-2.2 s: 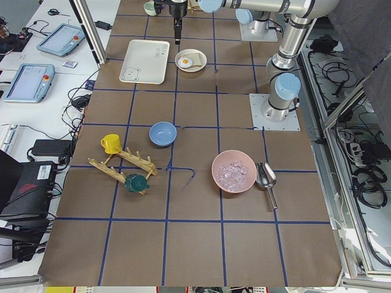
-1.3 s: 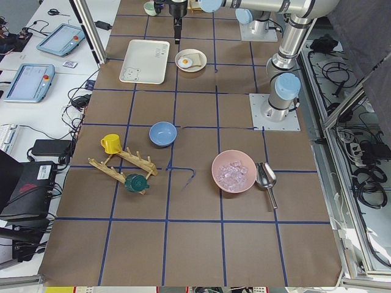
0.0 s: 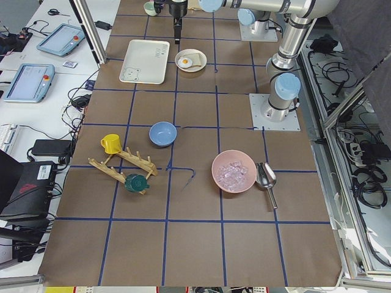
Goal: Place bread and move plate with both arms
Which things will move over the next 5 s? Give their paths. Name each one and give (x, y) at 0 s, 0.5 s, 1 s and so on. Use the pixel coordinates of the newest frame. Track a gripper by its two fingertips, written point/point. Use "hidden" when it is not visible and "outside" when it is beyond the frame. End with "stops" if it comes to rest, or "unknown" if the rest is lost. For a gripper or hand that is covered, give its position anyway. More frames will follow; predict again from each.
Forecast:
top bread slice: hidden hidden (185, 20) (189, 44) (190, 53) (191, 56) stops
left gripper: (177, 44)/(177, 42) (177, 44)/(177, 42) (177, 44)/(177, 42) (177, 44)/(177, 42) (177, 45)/(177, 43) (178, 48)/(178, 45) (178, 52)/(178, 49) (179, 57)/(179, 54) (185, 63)/(186, 60) (192, 70)/(194, 67) (200, 78)/(202, 74)
right gripper: outside outside (183, 15)/(183, 12) (185, 38)/(185, 35) (187, 46)/(188, 44) outside outside outside outside outside outside

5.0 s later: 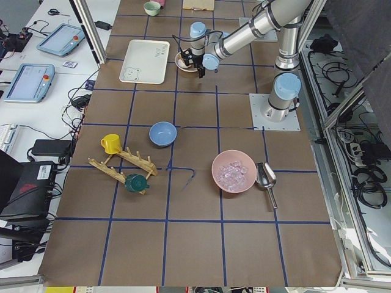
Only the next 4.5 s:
top bread slice: (191, 58) (189, 58) (175, 53) (161, 49) (150, 47) (147, 53) (145, 58) stops
round cream plate: (191, 60) (189, 61) (176, 56) (162, 51) (151, 49) (148, 55) (145, 60) stops
bread slice with fried egg: (190, 60) (189, 60) (175, 56) (162, 51) (151, 49) (147, 55) (145, 60) stops
left gripper: (200, 78)/(203, 74) (197, 75)/(198, 72) (185, 69)/(186, 67) (172, 63)/(174, 61) (162, 60)/(163, 57) (156, 65)/(157, 62) (155, 66)/(156, 63) (170, 54)/(171, 52) (185, 43)/(185, 41) (195, 36)/(195, 34)

